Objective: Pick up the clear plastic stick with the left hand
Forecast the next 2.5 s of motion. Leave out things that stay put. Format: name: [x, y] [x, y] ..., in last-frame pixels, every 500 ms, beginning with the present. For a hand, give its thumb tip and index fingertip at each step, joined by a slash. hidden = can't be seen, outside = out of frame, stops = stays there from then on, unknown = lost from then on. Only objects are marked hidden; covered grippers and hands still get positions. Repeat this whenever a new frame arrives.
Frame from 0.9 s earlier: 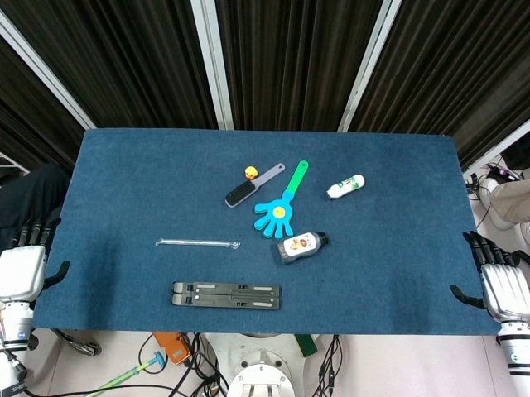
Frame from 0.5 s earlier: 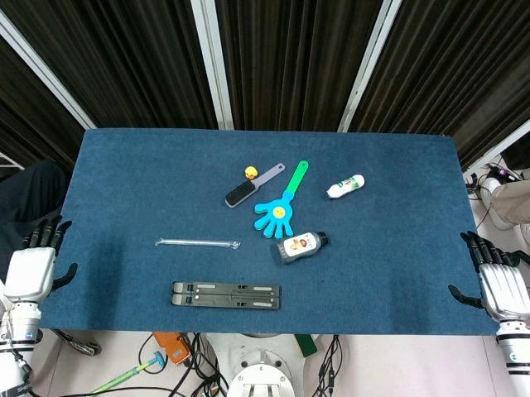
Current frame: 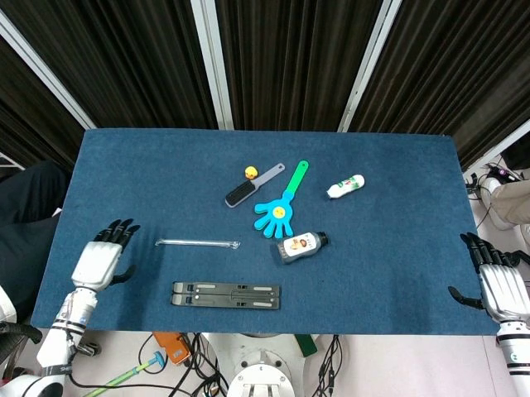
clear plastic stick: [198, 243] [198, 243] [198, 243] [198, 243] [193, 234] [184, 219]
left robot hand: [133, 267]/[138, 227] [176, 256]/[187, 227] [185, 249]/[191, 231] [186, 246]/[191, 232] [179, 235]/[183, 223] [168, 219]/[170, 210]

